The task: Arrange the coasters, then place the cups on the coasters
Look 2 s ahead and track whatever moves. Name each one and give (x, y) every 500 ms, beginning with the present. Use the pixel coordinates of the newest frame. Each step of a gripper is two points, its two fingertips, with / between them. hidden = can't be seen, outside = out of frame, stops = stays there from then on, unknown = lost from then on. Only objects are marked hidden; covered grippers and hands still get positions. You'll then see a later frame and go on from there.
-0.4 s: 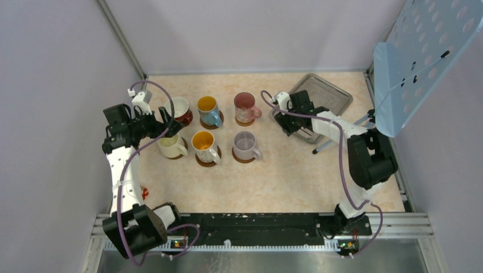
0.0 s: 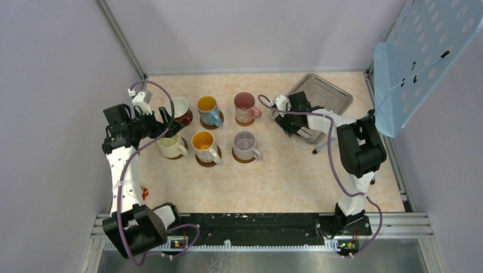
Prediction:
gray metal tray: (312, 108) (307, 109) (298, 113) stops
robot's right gripper: (286, 132)/(293, 125) (285, 131)/(285, 130) (285, 142)/(286, 141) (291, 146)/(291, 145) (286, 142)/(291, 123)

